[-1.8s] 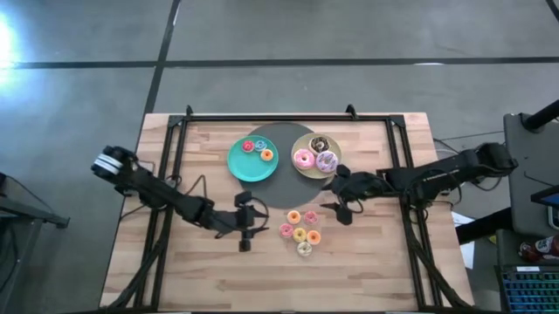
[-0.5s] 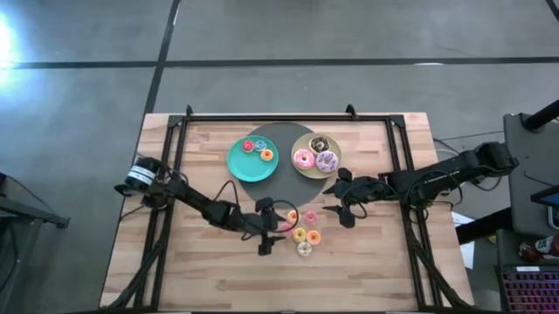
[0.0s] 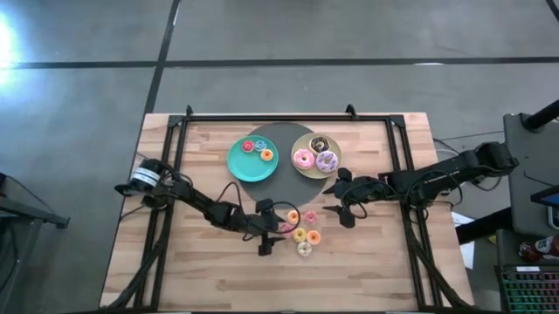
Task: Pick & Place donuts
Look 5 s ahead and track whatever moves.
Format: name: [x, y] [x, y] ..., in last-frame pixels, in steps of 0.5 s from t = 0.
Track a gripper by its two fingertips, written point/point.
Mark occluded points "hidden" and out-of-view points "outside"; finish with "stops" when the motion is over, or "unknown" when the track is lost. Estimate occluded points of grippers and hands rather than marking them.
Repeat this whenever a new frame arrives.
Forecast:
small pink donut: [286, 230] [286, 230] [286, 230] [286, 230] [284, 228] [274, 215] [264, 199] [236, 158] [239, 156] stops
robot's left gripper: [285, 223]/[286, 238] [287, 224]/[288, 238] [289, 225]/[289, 240] [288, 225]/[289, 239] [288, 225]/[288, 237] [279, 214]/[279, 227] [254, 173]/[257, 186] [236, 153]/[242, 163] [239, 148]/[246, 157] stops

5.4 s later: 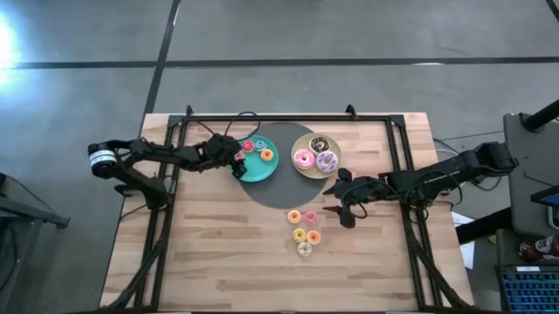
small pink donut: [311, 217] [311, 217] [311, 217] [311, 217] [311, 217] [311, 217] [311, 216] [311, 215] [310, 215] [295, 200] [275, 180]
robot's left gripper: [236, 149]/[244, 159] [241, 149]/[249, 160] [247, 162]/[252, 175] [249, 174]/[252, 189] [249, 175]/[252, 190] [249, 174]/[252, 189] [249, 174]/[252, 189] [249, 174]/[252, 189] [247, 175]/[250, 190] [239, 182]/[243, 195] [235, 188]/[239, 202]
robot's right gripper: [323, 208]/[323, 195] [323, 210]/[323, 198] [313, 225]/[312, 212] [308, 228]/[307, 212] [309, 224]/[309, 209] [310, 224]/[309, 209] [310, 223]/[309, 210] [310, 222]/[310, 211] [310, 221]/[309, 211] [297, 208]/[296, 197] [275, 184]/[274, 173]

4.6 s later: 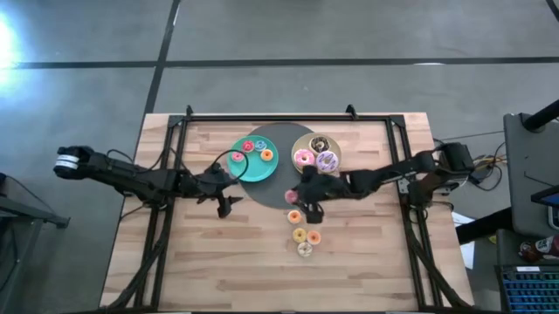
small pink donut: [291, 196] [272, 176] [262, 162] [266, 161] [266, 164] stops
robot's left gripper: [238, 184]/[243, 197] [235, 190]/[239, 204] [233, 195]/[237, 209] [233, 194]/[237, 208] [233, 194]/[237, 208] [233, 194]/[237, 208] [235, 193]/[239, 207] [243, 197]/[245, 212] [258, 209]/[258, 226] [277, 212]/[277, 229] [287, 211]/[286, 227]
robot's right gripper: [292, 202]/[292, 191] [273, 181]/[273, 170] [261, 169]/[262, 160] [265, 168]/[267, 160] [265, 169]/[267, 161] [265, 171]/[267, 158] [268, 173]/[269, 158] [296, 192]/[296, 177] [321, 212]/[322, 197] [325, 217]/[326, 203] [327, 222]/[327, 209]

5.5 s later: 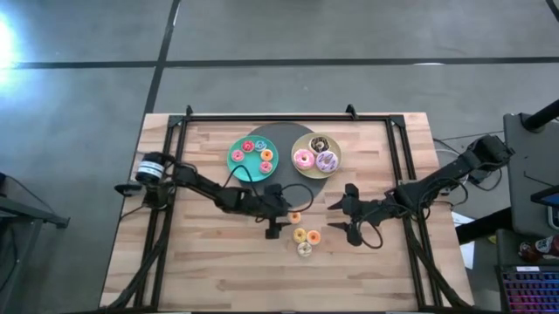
small orange donut: [294, 216] [294, 216] [294, 216] [294, 216] [294, 216] [295, 216] [296, 216] [290, 207] [272, 186] [262, 173] [253, 160]
robot's left gripper: [291, 207]/[291, 223] [295, 210]/[294, 224] [295, 210]/[295, 222] [295, 210]/[294, 223] [295, 210]/[294, 223] [295, 212]/[294, 222] [295, 211]/[295, 221] [290, 202]/[290, 212] [271, 180]/[272, 190] [237, 160]/[241, 168] [241, 153]/[246, 160]

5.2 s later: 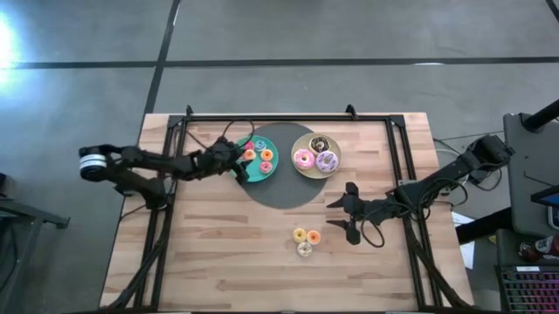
robot's left gripper: [246, 152]/[252, 159] [252, 154]/[257, 161] [251, 151]/[256, 158] [251, 152]/[256, 158] [250, 150]/[256, 159] [252, 153]/[258, 163] [255, 155]/[261, 165] [255, 157]/[261, 167] [258, 175]/[261, 185] [261, 190]/[262, 201] [262, 192]/[263, 204]
robot's right gripper: [326, 221]/[327, 208] [327, 220]/[327, 208] [327, 220]/[328, 208] [327, 220]/[327, 208] [327, 220]/[327, 208] [327, 222]/[328, 210] [321, 232]/[321, 220] [313, 240]/[312, 228] [314, 243]/[313, 231] stops

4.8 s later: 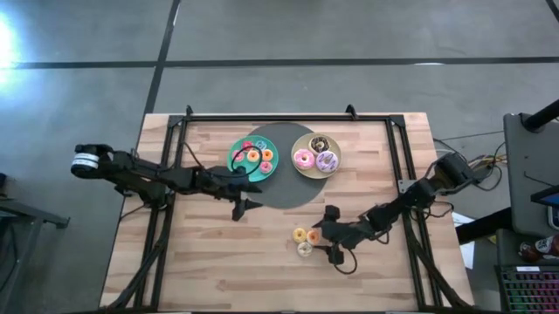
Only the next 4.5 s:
small orange donut: [314, 237] [314, 237] [314, 237] [312, 236] [310, 229] [298, 212] [281, 191] [265, 169] [252, 164] [251, 162]
robot's left gripper: [262, 192]/[263, 204] [263, 192]/[263, 204] [262, 196]/[263, 207] [260, 197]/[261, 209] [256, 201]/[257, 212] [248, 205]/[250, 216] [244, 213]/[245, 225] [237, 211]/[239, 224] stops
robot's right gripper: [313, 246]/[312, 228] [313, 245]/[312, 229] [313, 244]/[313, 230] [313, 242]/[313, 231] [312, 237]/[312, 227] [299, 216]/[299, 206] [284, 195]/[284, 185] [265, 176]/[266, 167] [252, 172]/[254, 164] [251, 168]/[254, 161]

